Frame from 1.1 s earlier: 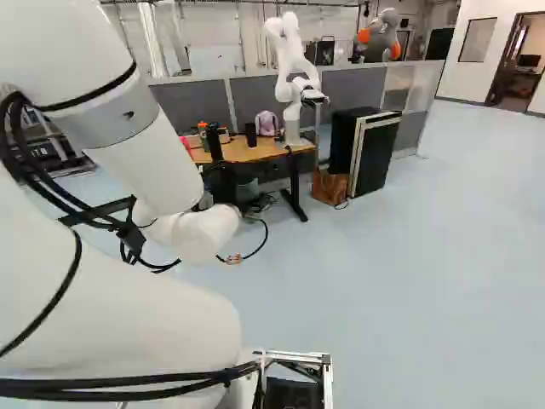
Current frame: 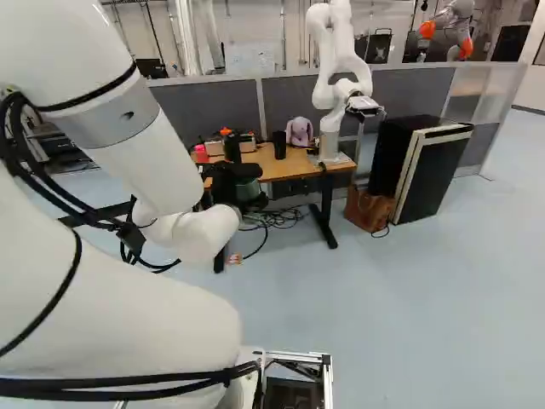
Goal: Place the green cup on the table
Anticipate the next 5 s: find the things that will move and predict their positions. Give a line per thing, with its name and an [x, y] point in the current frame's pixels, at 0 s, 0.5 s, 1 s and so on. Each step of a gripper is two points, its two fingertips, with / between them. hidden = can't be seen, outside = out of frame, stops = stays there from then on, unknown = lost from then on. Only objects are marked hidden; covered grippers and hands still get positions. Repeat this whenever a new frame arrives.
green cup: [248, 199] [249, 195] [251, 190] [255, 183] [258, 178] [261, 173] [263, 170] [265, 169] stops
black robot gripper: [259, 172]/[265, 200] [260, 168]/[265, 197] [262, 163]/[267, 191] [264, 158]/[269, 184] [266, 153]/[271, 178] [268, 150]/[273, 173] [270, 148]/[275, 171] [271, 149]/[276, 170] [271, 151]/[278, 173] stops

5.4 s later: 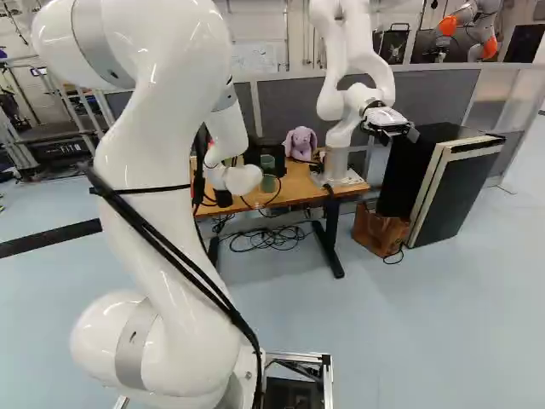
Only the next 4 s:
black robot gripper: [268, 147]/[282, 172] [266, 147]/[280, 174] [264, 149]/[279, 177] [263, 153]/[277, 183] [262, 156]/[276, 187] [262, 157]/[276, 189] [261, 161]/[276, 193] [260, 165]/[275, 197] [260, 170]/[275, 201]

